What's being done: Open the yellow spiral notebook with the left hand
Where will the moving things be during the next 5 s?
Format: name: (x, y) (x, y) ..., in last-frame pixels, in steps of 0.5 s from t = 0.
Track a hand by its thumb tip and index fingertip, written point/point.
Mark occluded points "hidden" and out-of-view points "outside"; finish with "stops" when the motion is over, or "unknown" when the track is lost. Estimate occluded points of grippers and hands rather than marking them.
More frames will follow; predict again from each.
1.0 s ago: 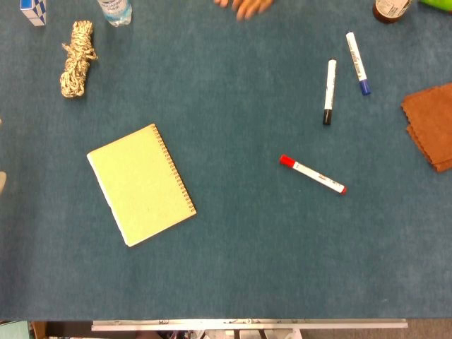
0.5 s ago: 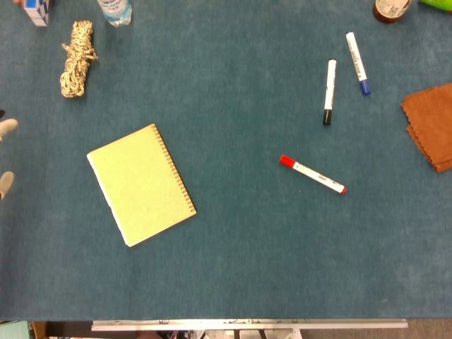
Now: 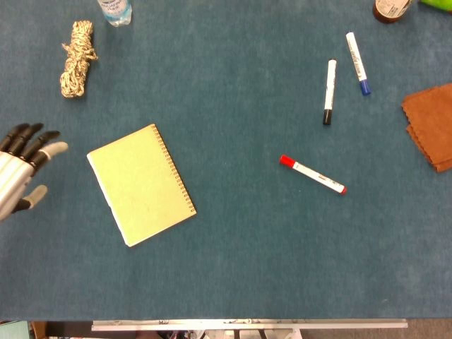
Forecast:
yellow spiral notebook: (141, 184) (141, 184) (141, 184) (141, 184) (141, 184) (147, 184) (167, 182) (174, 182) (134, 191) (118, 199) (131, 196)
robot hand: (44, 187)/(66, 145) (88, 196)/(115, 163) (92, 191)/(119, 159) (93, 189)/(120, 157) (98, 187)/(125, 155) (107, 186)/(133, 158) (128, 189)/(145, 176) (138, 184)/(151, 182) (109, 176)/(120, 178) (122, 171)/(132, 176) (162, 169)/(170, 179)

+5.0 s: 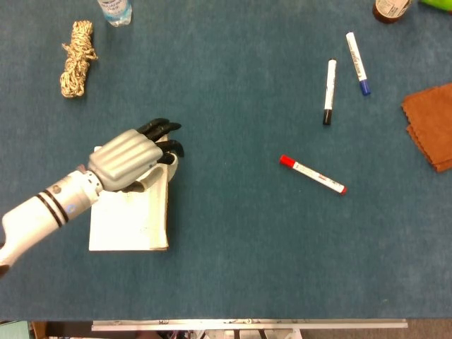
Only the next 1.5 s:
yellow spiral notebook: (130, 196) (146, 202) (156, 205) (161, 206)
robot hand: (160, 169)/(169, 179) (184, 166)/(194, 173) (204, 178)/(225, 154) (179, 170)/(202, 125)

